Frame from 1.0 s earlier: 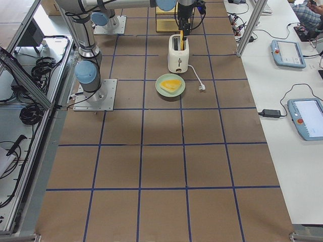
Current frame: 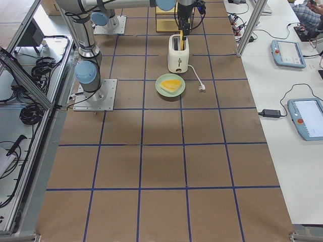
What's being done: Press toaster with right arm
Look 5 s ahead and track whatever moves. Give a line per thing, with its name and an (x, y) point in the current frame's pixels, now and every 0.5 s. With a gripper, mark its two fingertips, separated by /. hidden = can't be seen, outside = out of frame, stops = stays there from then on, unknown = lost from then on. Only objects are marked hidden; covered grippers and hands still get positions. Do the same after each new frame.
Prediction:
black robot gripper: (185, 40)/(185, 38) (182, 41)/(182, 40) (180, 40)/(181, 40) (179, 41)/(180, 41) (179, 48)/(180, 48) (179, 55)/(180, 55) (179, 59)/(180, 59) (180, 62)/(181, 62) (180, 64)/(181, 64) (180, 65)/(181, 65) (180, 67)/(181, 67)

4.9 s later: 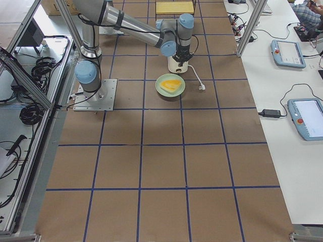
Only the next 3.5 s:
black robot gripper: (180, 67)/(181, 67) (179, 67)/(180, 67) (180, 65)/(181, 65) (181, 62)/(182, 62) (181, 53)/(182, 53) (180, 45)/(181, 45) (178, 42)/(178, 41) (177, 40)/(177, 39)

